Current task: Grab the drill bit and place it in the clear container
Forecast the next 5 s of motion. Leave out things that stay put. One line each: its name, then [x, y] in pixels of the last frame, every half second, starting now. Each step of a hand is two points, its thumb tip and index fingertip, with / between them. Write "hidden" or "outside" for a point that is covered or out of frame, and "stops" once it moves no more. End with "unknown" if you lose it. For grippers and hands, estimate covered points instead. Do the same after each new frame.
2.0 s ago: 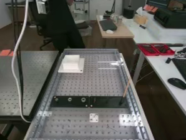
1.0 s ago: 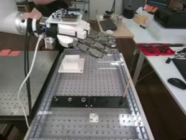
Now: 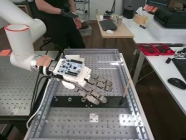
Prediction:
five-fingered robot hand: [94, 83]/[111, 84] [97, 87]/[112, 88] [100, 91]/[113, 92] [104, 95]/[113, 95] [106, 96]/[114, 95] [107, 97]/[114, 96] [107, 97]/[113, 96] [107, 97]/[111, 97] [107, 97]/[110, 97] [107, 97]/[109, 97] [107, 94]/[109, 94]
human hand in black glove on the left: [74, 13]/[78, 16] [76, 15]/[80, 18] [78, 16]/[82, 19] [80, 17]/[84, 20] [81, 18]/[85, 21] [81, 19]/[86, 22] [82, 20]/[86, 22] [82, 20]/[85, 22] [82, 21]/[85, 22] [83, 21]/[85, 22] [83, 19]/[86, 20]

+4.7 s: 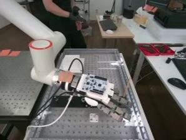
thin dark drill bit: hidden hidden hidden hidden [107, 61] [104, 52] [103, 46] [104, 46] [105, 49] [106, 56] hidden
five-fingered robot hand: [107, 96]/[109, 97] [107, 92]/[109, 92] [106, 87]/[109, 88] [106, 83]/[109, 84] [105, 62]/[108, 62] [103, 49]/[106, 49] [102, 43]/[104, 43] [102, 43]/[105, 43] [104, 46]/[106, 46] [105, 55]/[108, 55] [106, 60]/[111, 59]
human hand in black glove on the left: [83, 21]/[85, 22] [83, 17]/[86, 18] [84, 14]/[86, 15] [84, 11]/[86, 12] [84, 3]/[86, 3] outside outside outside [84, 7]/[86, 7] [85, 11]/[87, 12] [85, 13]/[88, 13]
bare human hand on the right: [81, 26]/[80, 31] [81, 26]/[80, 31] [81, 26]/[80, 31] [81, 26]/[80, 31] [81, 24]/[80, 29] [80, 20]/[79, 24] [80, 18]/[79, 23] [81, 21]/[79, 26] [82, 25]/[80, 29] stops

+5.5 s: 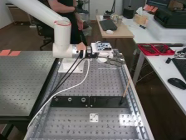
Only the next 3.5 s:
five-fingered robot hand: [107, 59]/[118, 55] [105, 50]/[121, 47] [104, 46]/[122, 43] [104, 42]/[123, 39] [103, 38]/[124, 35] [101, 35]/[123, 33] [96, 32]/[119, 30] [93, 30]/[115, 29]
human hand in black glove on the left: [83, 10]/[89, 12] [81, 5]/[86, 7] outside outside outside outside outside outside
bare human hand on the right: [83, 25]/[81, 30] [100, 19]/[99, 23] [101, 21]/[102, 23] [102, 23]/[105, 23] [103, 24]/[109, 23] [102, 25]/[108, 23] outside outside

